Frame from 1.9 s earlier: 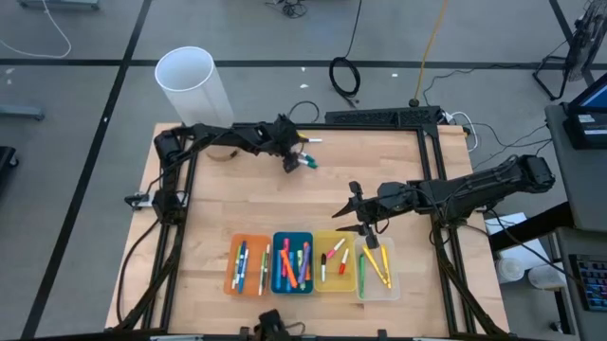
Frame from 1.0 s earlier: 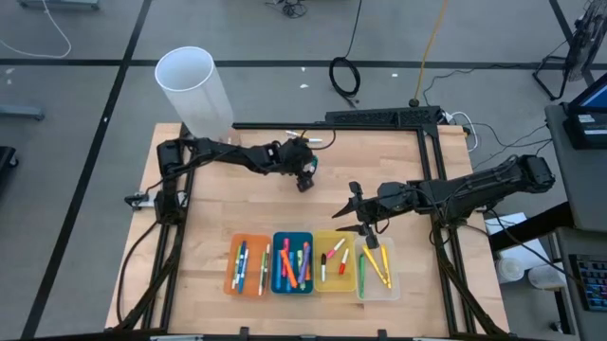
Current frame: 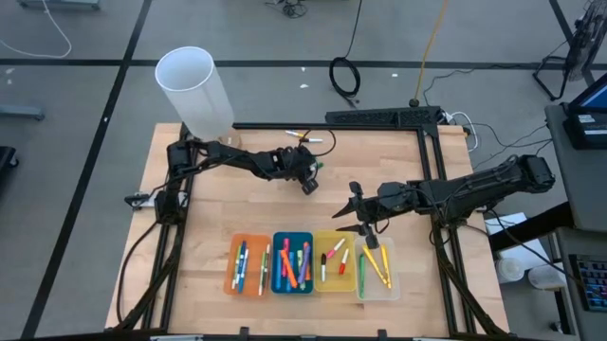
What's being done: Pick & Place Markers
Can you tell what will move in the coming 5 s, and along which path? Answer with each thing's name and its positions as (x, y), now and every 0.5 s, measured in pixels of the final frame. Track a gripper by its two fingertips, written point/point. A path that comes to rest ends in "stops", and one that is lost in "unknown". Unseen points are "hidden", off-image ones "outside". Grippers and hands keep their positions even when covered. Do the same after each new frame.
white marker with green cap: (312, 167) (322, 170) (324, 175) (318, 182) (314, 187) (315, 189) (324, 200) (328, 217) (329, 237) (329, 256) (331, 265)
robot's left gripper: (307, 172)/(308, 173) (318, 171)/(318, 172) (316, 177)/(316, 179) (314, 186)/(313, 188) (315, 187)/(314, 189) (315, 189)/(314, 191) (314, 203)/(311, 208) (318, 175)/(318, 184) (316, 176)/(317, 184) (311, 167)/(314, 178) (302, 151)/(305, 161)
robot's right gripper: (336, 230)/(334, 219) (341, 200)/(344, 190) (349, 180)/(354, 172) (339, 187)/(341, 175) (312, 198)/(315, 177) (310, 188)/(311, 186) (316, 189)/(316, 186) (333, 251)/(332, 249) (339, 262)/(335, 255) (341, 269)/(333, 254) (340, 267)/(333, 253)

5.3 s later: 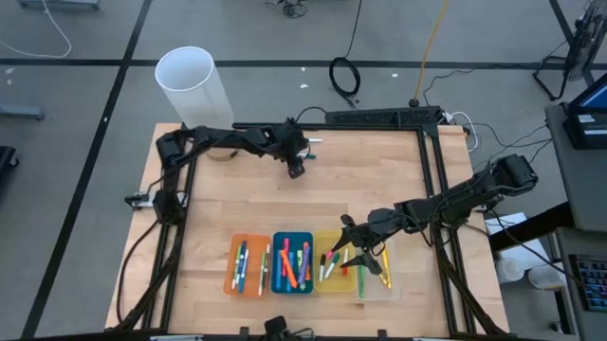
white marker with teal cap: (304, 155) (303, 153) (304, 154) (325, 168) (341, 185) (341, 185) (341, 183) (336, 214) (334, 258) (334, 282) (335, 283)
robot's left gripper: (299, 153)/(303, 162) (296, 153)/(300, 161) (295, 157)/(295, 159) (320, 162)/(320, 162) (316, 174)/(316, 174) (318, 176)/(318, 179) (318, 177)/(318, 179) (316, 176)/(316, 178) (316, 175)/(316, 177) (305, 153)/(306, 155) (296, 134)/(298, 135)
robot's right gripper: (340, 267)/(333, 253) (339, 266)/(332, 252) (339, 266)/(332, 252) (345, 231)/(347, 218) (346, 191)/(354, 182) (342, 190)/(349, 182) (352, 193)/(352, 192) (336, 212)/(336, 210) (337, 259)/(336, 255) (332, 261)/(329, 251) (337, 253)/(333, 243)

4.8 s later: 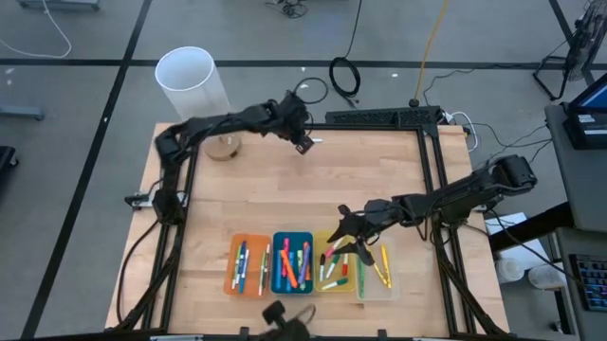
white marker with yellow cap: hidden hidden hidden hidden (297, 133) (299, 133) (296, 151) (302, 171) (303, 176) stops
orange tray with pens: (248, 265) (246, 260) (245, 260) (244, 259) (242, 255) (240, 252) stops
robot's left gripper: (303, 133)/(304, 135) (295, 130)/(297, 131) (293, 140)/(294, 141) (293, 130)/(293, 130) (288, 135)/(288, 135) (287, 127)/(287, 127) (293, 137)/(294, 137) (325, 147)/(325, 147) (284, 163)/(284, 164) (246, 172)/(246, 173) (251, 163)/(251, 166)
robot's right gripper: (332, 254)/(328, 244) (340, 251)/(336, 241) (340, 251)/(336, 241) (340, 251)/(335, 241) (339, 251)/(335, 241) (339, 251)/(335, 241) (339, 251)/(334, 241) (340, 251)/(335, 241) (340, 251)/(336, 241) (332, 183)/(335, 174) (315, 142)/(320, 131)

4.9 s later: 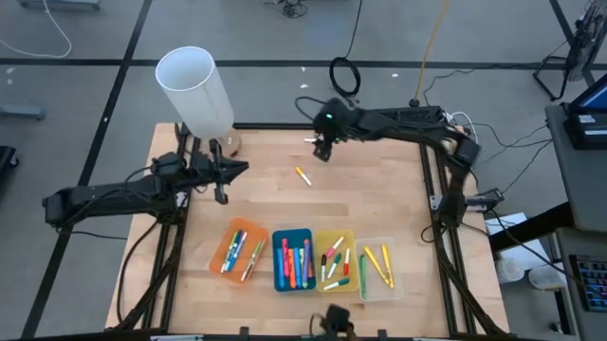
robot's left gripper: (248, 163)/(249, 166) (252, 162)/(252, 162) (252, 161)/(253, 163) (252, 160)/(253, 163) (252, 160)/(253, 163) (252, 161)/(253, 164) (255, 161)/(256, 164) (292, 181)/(292, 184) (303, 180)/(302, 183) (298, 146)/(298, 149) (310, 164)/(305, 177)
robot's right gripper: (314, 141)/(320, 130) (318, 147)/(324, 138) (321, 150)/(325, 143) (316, 150)/(318, 146) (315, 154)/(319, 147) (321, 155)/(321, 154) (319, 149)/(321, 144) (323, 158)/(324, 150) (339, 162)/(339, 153) (344, 168)/(345, 159) (343, 165)/(344, 156)

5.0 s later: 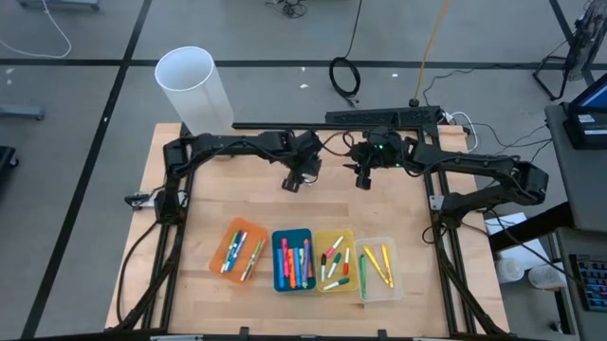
white marker with yellow cap: (303, 176) hidden hidden (307, 195) (318, 204) (324, 208) (323, 207) (322, 206) (323, 203) (327, 224) (334, 246)
robot's left gripper: (310, 164)/(305, 177) (303, 174)/(298, 184) (301, 178)/(300, 179) (311, 198)/(310, 200) (328, 250)/(328, 250) (325, 226)/(324, 231) (316, 186)/(316, 188) (300, 175)/(300, 176) (300, 170)/(299, 173) stops
robot's right gripper: (343, 165)/(344, 156) (344, 163)/(345, 155) (344, 164)/(346, 156) (347, 162)/(348, 154) (351, 160)/(353, 152) (345, 179)/(347, 171) (330, 209)/(327, 197) (333, 212)/(329, 202) (327, 208)/(327, 206) (325, 204)/(324, 202) (338, 260)/(337, 257)

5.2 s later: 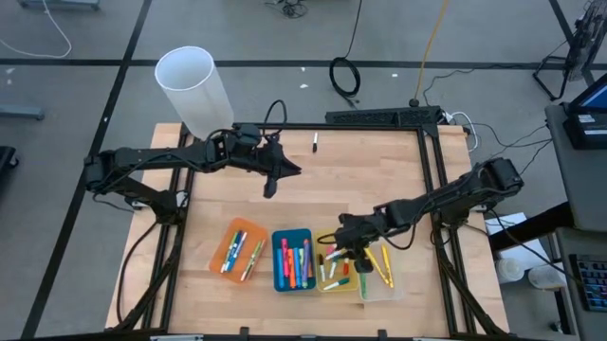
robot's left gripper: (300, 169)/(300, 172) (309, 158)/(310, 160) (309, 141)/(320, 147) (310, 140)/(321, 146) (310, 146)/(318, 149) (335, 142)/(337, 147) (318, 138)/(316, 145) (280, 123)/(280, 127) (266, 123)/(266, 124) stops
robot's right gripper: (338, 258)/(336, 252) (335, 233)/(332, 219) (348, 181)/(352, 166) (352, 176)/(356, 161) (350, 174)/(354, 160) (351, 170)/(356, 156) (331, 148)/(338, 138) (313, 147)/(321, 140) (316, 141)/(324, 136) (314, 147)/(321, 141) (328, 153)/(330, 149)

